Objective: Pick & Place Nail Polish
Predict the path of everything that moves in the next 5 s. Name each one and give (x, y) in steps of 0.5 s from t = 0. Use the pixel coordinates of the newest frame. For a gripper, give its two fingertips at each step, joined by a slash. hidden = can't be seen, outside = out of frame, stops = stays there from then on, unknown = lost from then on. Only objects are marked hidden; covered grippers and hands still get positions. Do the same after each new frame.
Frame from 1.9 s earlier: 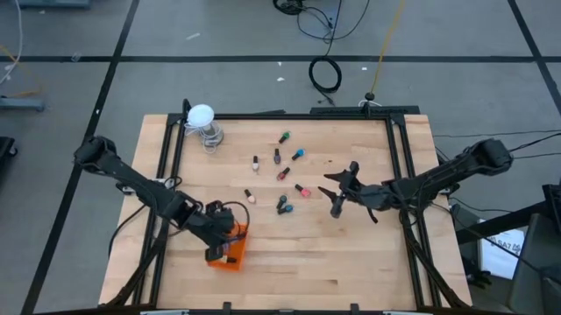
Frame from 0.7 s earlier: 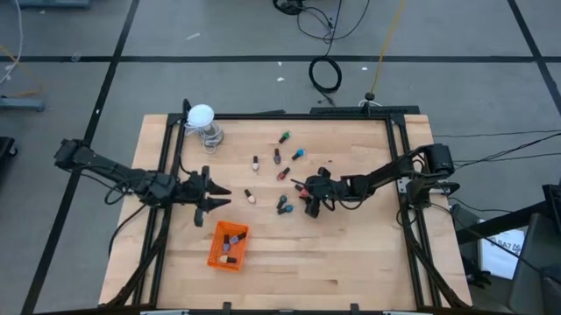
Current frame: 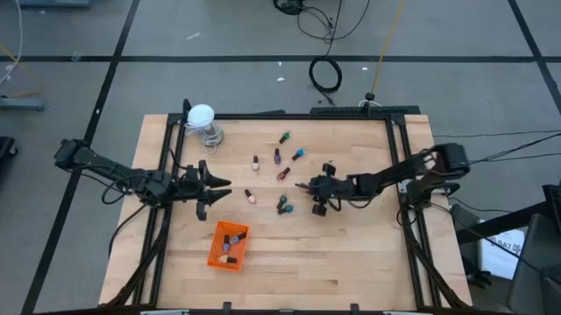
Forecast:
orange plastic basket: (228, 246) (228, 246) (228, 246) (228, 246) (228, 246) (228, 246) (228, 246) (228, 246) (228, 246) (228, 246) (226, 231)
hot pink nail polish bottle: (308, 188) (306, 187) (305, 187) (305, 189) (307, 191) hidden hidden hidden (250, 235) (229, 249) (229, 242)
lavender nail polish bottle: (238, 238) (238, 238) (238, 238) (238, 238) (238, 238) (238, 238) (238, 238) (238, 238) (238, 238) (238, 238) (234, 223)
robot's left gripper: (232, 183)/(233, 190) (243, 182)/(244, 188) (267, 182)/(270, 191) (301, 185)/(305, 196) (318, 192)/(322, 202) (319, 194)/(321, 198) (316, 195)/(316, 197) (297, 215)/(295, 217) (249, 254)/(246, 256) (238, 258)/(235, 260) (236, 247)/(236, 249)
robot's right gripper: (305, 190)/(306, 185) (304, 184)/(305, 178) (303, 189)/(304, 183) (303, 192)/(304, 186) (304, 192)/(305, 186) (305, 190)/(306, 185) (306, 197)/(310, 186) (324, 184)/(333, 175) (326, 177)/(334, 168) (321, 174)/(328, 164) (320, 174)/(327, 165)

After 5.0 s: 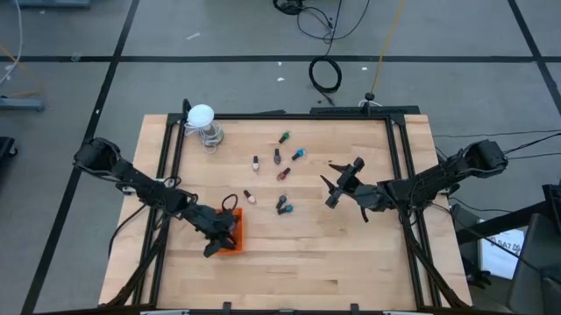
teal blue nail polish bottle: (286, 209) (286, 209) (286, 209) (286, 209) (285, 210) (284, 211) (283, 211) (289, 232) (288, 239) (280, 206) (278, 192)
robot's left gripper: (236, 247)/(236, 249) (237, 244)/(235, 252) (232, 257)/(221, 266) (238, 214)/(228, 227) (245, 191)/(241, 204) (245, 188)/(243, 201) (245, 177)/(247, 188) (250, 179)/(252, 190) (253, 180)/(256, 190) (255, 181)/(257, 186) (271, 183)/(275, 189)
robot's right gripper: (320, 174)/(327, 165) (320, 176)/(327, 166) (314, 182)/(319, 171) (291, 210)/(292, 198) (288, 215)/(287, 204) (290, 214)/(290, 208) (285, 214)/(285, 209) (292, 241)/(286, 236) (298, 243)/(291, 239) (281, 210)/(281, 204) (280, 195)/(280, 189)

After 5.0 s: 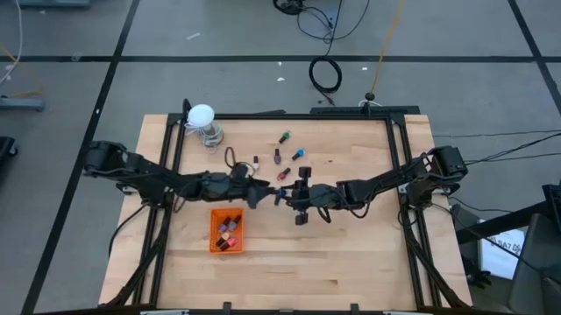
teal blue nail polish bottle: (278, 192) (282, 192) (283, 190) (279, 179) (261, 191) (239, 209) (217, 227) (222, 229) (227, 231) stops
robot's left gripper: (271, 183)/(275, 189) (287, 187)/(292, 194) (289, 187)/(291, 189) (287, 183)/(288, 185) (266, 181)/(267, 183) (246, 189)/(247, 192) (225, 234)/(223, 236) (230, 230)/(228, 235) (231, 226)/(228, 235) (238, 201)/(239, 209) (242, 184)/(245, 194)
robot's right gripper: (280, 195)/(280, 189) (281, 191)/(282, 185) (282, 191)/(283, 185) (286, 202)/(289, 188) (301, 195)/(305, 182) (311, 189)/(316, 177) (311, 186)/(317, 174) (311, 186)/(317, 174) (311, 185)/(317, 174) (305, 188)/(309, 176) (305, 188)/(309, 176)

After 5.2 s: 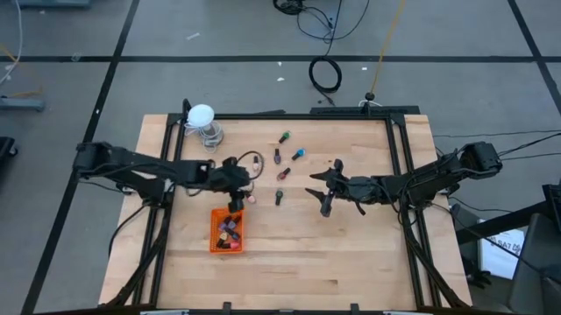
pale pink nail polish bottle: (250, 196) (250, 196) (254, 195) (258, 195) (259, 191) (261, 189) (241, 209) (227, 221) stops
robot's left gripper: (249, 181)/(251, 191) (248, 188)/(247, 198) (249, 190)/(248, 200) (251, 194)/(250, 198) (256, 193)/(256, 194) (259, 186)/(259, 188) (235, 208)/(234, 210) (220, 222)/(220, 224) (219, 225)/(219, 229) (221, 222)/(221, 226) (229, 220)/(229, 225)

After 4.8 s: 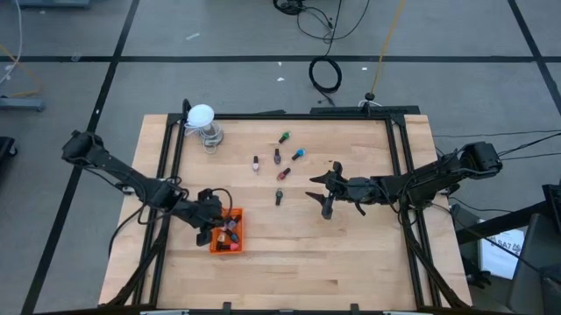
pale pink nail polish bottle: (227, 222) (230, 225) (234, 229) (238, 231) stops
robot's left gripper: (224, 221)/(224, 225) (230, 222)/(230, 226) (230, 215)/(232, 221) (235, 211)/(237, 224) (247, 182)/(250, 196) (247, 174)/(252, 187) stops
robot's right gripper: (305, 192)/(308, 180) (305, 192)/(308, 180) (305, 192)/(308, 180) (305, 190)/(308, 178) (290, 198)/(292, 185) (271, 211)/(271, 198) (281, 221)/(281, 208) (289, 206)/(289, 192) (287, 207)/(287, 194) (291, 209)/(290, 197) (295, 207)/(295, 201)

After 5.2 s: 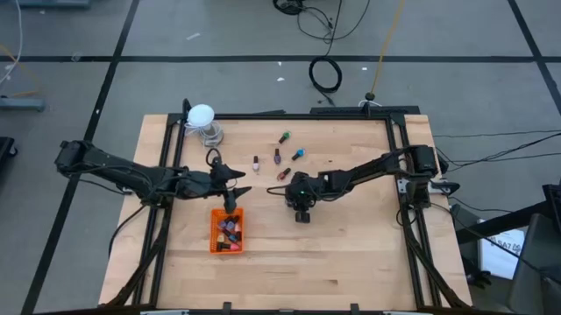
dark green nail polish bottle: hidden (288, 193) (281, 189) (281, 189) (283, 189) (288, 188) (289, 188) (289, 189) (262, 249) (258, 255) (240, 232)
robot's left gripper: (247, 174)/(252, 187) (266, 183)/(271, 195) (274, 187)/(280, 194) (284, 184)/(289, 192) (292, 186)/(297, 193) (293, 190)/(294, 192) (291, 180)/(292, 182) (292, 186)/(292, 189) (268, 248)/(265, 249) (262, 256)/(260, 258) (244, 227)/(244, 230)
robot's right gripper: (293, 206)/(293, 201) (286, 200)/(285, 194) (280, 191)/(281, 185) (280, 191)/(280, 185) (281, 192)/(281, 186) (282, 192)/(282, 186) (294, 195)/(299, 181) (325, 177)/(333, 167) (334, 181)/(340, 171) stops

